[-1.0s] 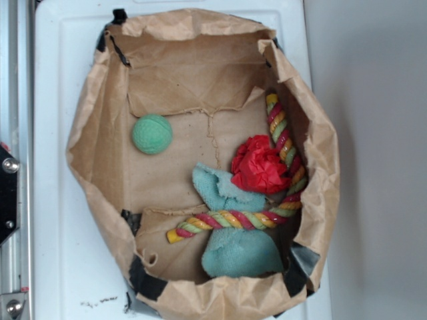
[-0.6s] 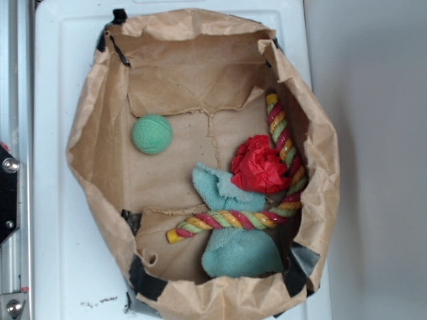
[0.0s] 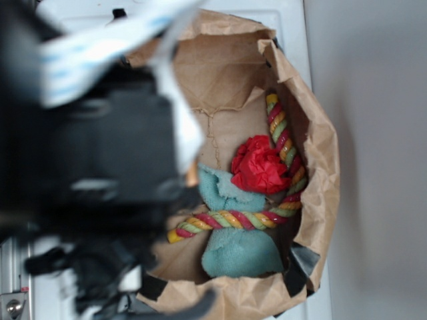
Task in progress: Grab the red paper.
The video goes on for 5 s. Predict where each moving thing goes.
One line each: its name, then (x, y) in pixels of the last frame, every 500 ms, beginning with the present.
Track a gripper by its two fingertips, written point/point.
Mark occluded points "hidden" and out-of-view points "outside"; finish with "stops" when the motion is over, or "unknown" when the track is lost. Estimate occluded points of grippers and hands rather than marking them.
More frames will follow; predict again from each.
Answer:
black robot gripper: (87, 130)/(90, 223) (182, 116)/(190, 200) (201, 115)/(209, 197) (189, 122)/(198, 195) (181, 128)/(200, 186) (205, 133)/(230, 187) (220, 139)/(245, 191) (232, 144)/(258, 196) (238, 144)/(262, 197) (236, 147)/(260, 199) (235, 151)/(258, 202)

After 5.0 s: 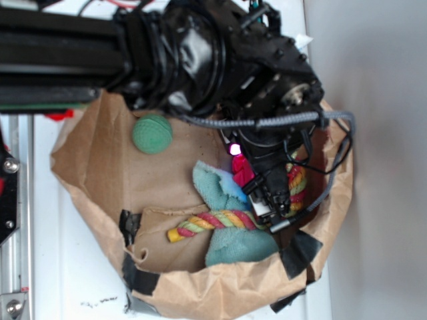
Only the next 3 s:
crumpled red paper: (260, 166) (261, 168) (266, 174) (268, 176) (252, 184) (230, 174) (208, 164)
black robot gripper: (235, 151)/(258, 202) (234, 152)/(255, 205) (240, 162)/(258, 202) (243, 164)/(260, 203) (231, 165)/(236, 208) (209, 155)/(213, 205) (187, 145)/(189, 201)

